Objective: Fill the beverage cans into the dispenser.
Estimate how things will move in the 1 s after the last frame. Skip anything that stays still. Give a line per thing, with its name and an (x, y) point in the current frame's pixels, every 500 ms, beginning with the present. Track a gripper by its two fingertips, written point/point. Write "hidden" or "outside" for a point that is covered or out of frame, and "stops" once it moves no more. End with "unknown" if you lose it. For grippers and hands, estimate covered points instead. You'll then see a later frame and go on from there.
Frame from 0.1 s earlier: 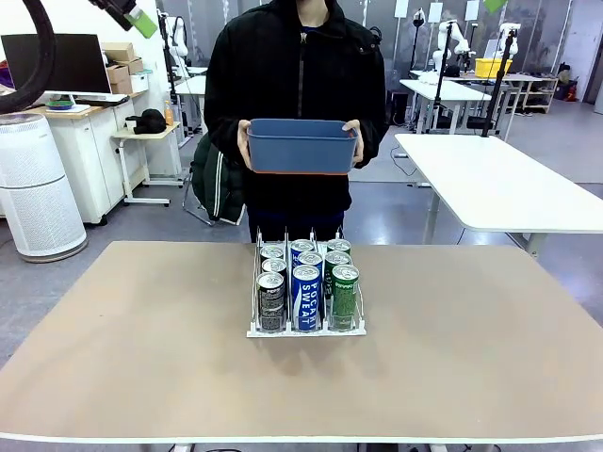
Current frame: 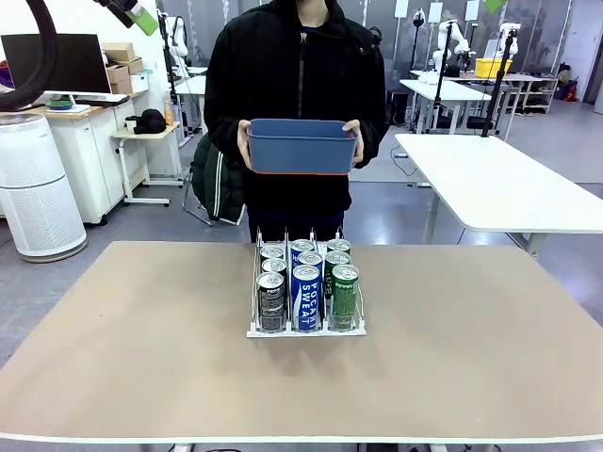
robot's left gripper: (153, 31)/(135, 23) (158, 10)/(139, 1) (158, 10)/(140, 1)

